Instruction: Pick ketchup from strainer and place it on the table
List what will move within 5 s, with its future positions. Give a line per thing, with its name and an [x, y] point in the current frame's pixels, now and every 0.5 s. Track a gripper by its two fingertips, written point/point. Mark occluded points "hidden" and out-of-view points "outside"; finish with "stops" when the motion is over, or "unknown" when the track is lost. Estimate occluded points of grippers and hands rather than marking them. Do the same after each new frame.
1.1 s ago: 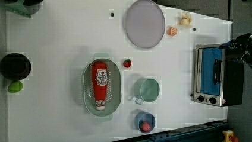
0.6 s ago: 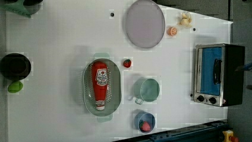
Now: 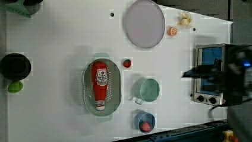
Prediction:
red ketchup bottle: [100, 84] [100, 84] [100, 84] [100, 83] [99, 83] [98, 83] [103, 84] [118, 78] [138, 67] [175, 52] [200, 49]
robot gripper: [181, 77]/[196, 77] [143, 88]/[155, 89] [117, 92]/[128, 95] [104, 92]/[114, 95] [98, 89]/[109, 91] [93, 86]/[104, 87] [96, 86]/[107, 87] [110, 79]/[124, 81] [129, 66]/[145, 69] [168, 51]/[182, 54] [194, 48]/[206, 51]

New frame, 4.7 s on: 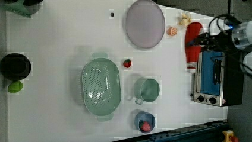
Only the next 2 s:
red ketchup bottle: [193, 45] [204, 52] [178, 63] [164, 69] [165, 68]
robot gripper: [187, 44]/[200, 48] [197, 50]/[209, 54] [173, 63]/[184, 65] [162, 67]/[173, 70] [167, 64]/[179, 69]

